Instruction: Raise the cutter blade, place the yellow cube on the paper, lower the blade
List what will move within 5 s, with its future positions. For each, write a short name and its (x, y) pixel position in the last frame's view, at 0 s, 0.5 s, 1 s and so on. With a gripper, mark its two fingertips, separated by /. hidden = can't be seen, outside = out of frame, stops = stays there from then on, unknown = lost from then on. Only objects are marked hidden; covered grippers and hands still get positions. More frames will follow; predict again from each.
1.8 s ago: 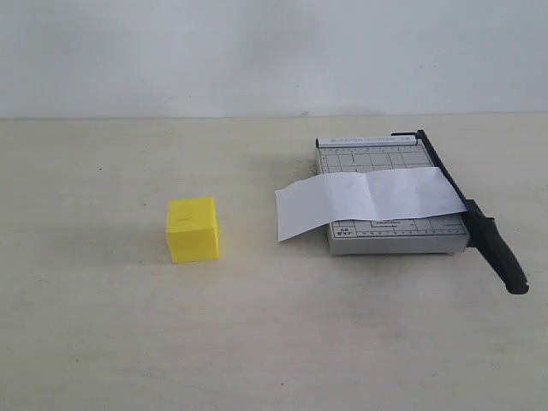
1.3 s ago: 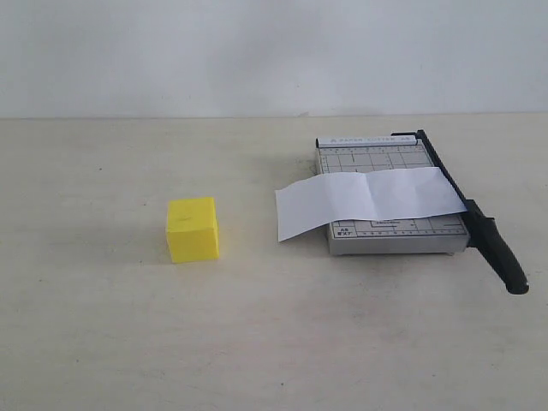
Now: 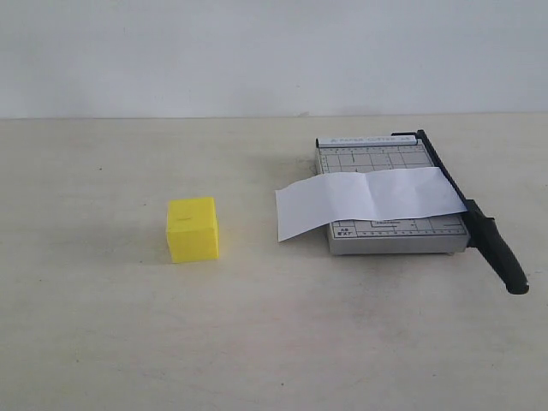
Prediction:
black cutter blade with handle: (478, 219) (478, 219) (478, 219) (478, 219) (478, 219) (479, 212) (483, 191) (485, 176) stops
right gripper: outside (524, 220)/(523, 199) (485, 230)/(490, 204) (457, 235)/(467, 208) (453, 242)/(468, 215) (453, 241)/(470, 211) (462, 206)/(472, 183) (465, 166)/(476, 150) (494, 160)/(503, 140) (543, 178)/(544, 163) outside

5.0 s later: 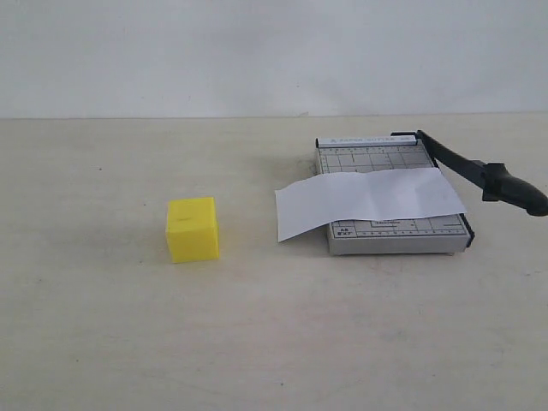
left gripper: outside outside outside (168, 165)/(198, 145) (286, 181)/(279, 149) (349, 194)/(339, 173) (402, 207)/(395, 199) (403, 217)/(398, 212) (424, 236)/(415, 212) (435, 241)/(424, 215) (421, 228)/(413, 220)

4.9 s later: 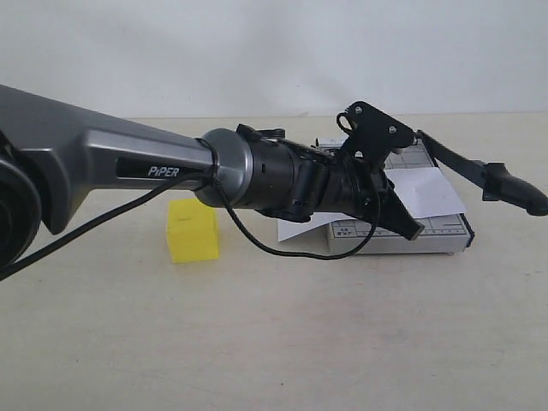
white paper strip: (369, 199) (369, 199) (369, 199) (373, 198) (379, 197) (383, 197) stops
left gripper: (419, 233)/(410, 223) (417, 231)/(409, 223) (411, 237)/(404, 229) (414, 238)/(407, 229) (420, 237)/(413, 229) (418, 235)/(411, 227) (403, 231)/(397, 223) (390, 227)/(386, 220) (390, 230)/(385, 222) (390, 232)/(384, 224) (367, 219)/(362, 211)

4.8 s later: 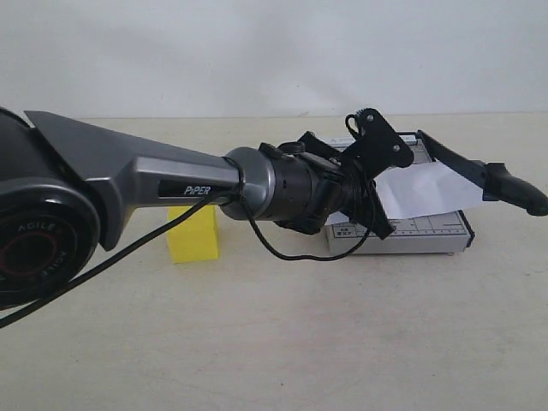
yellow cube: (192, 229) (192, 229) (192, 229) (192, 229) (192, 229) (192, 229) (192, 229) (194, 229) (196, 228) (205, 223) (258, 183)
left gripper: (390, 234)/(384, 225) (334, 197)/(329, 190) (272, 160)/(261, 146) (214, 143)/(198, 120) (202, 187)/(186, 165) (226, 206)/(213, 186) (250, 194)/(240, 177) (251, 203)/(238, 187) (252, 212)/(235, 197) (259, 215)/(239, 200) (306, 182)/(288, 161)

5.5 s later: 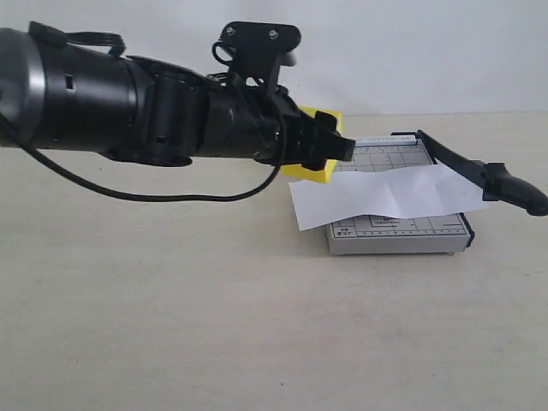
yellow cube: (312, 144) (355, 163) (364, 159) (364, 166) (365, 177) (376, 181) (375, 180) (374, 175) (375, 173) (377, 174) (373, 183)
left gripper: (353, 150)/(336, 122) (402, 183)/(387, 155) (412, 184)/(399, 155) (410, 192)/(398, 163) (410, 203)/(399, 176) (419, 207)/(408, 179) (418, 205)/(407, 177) (417, 200)/(406, 172) stops

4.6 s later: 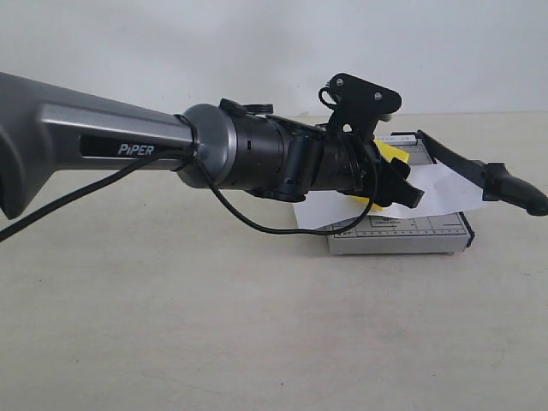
yellow cube: (377, 174) (372, 186) stops
left gripper: (419, 199)/(408, 171) (419, 199)/(409, 170) (424, 181)/(413, 152) (320, 109)/(322, 77) (119, 125)/(140, 95) (7, 166)/(19, 141) outside outside (10, 334)/(3, 320) outside outside

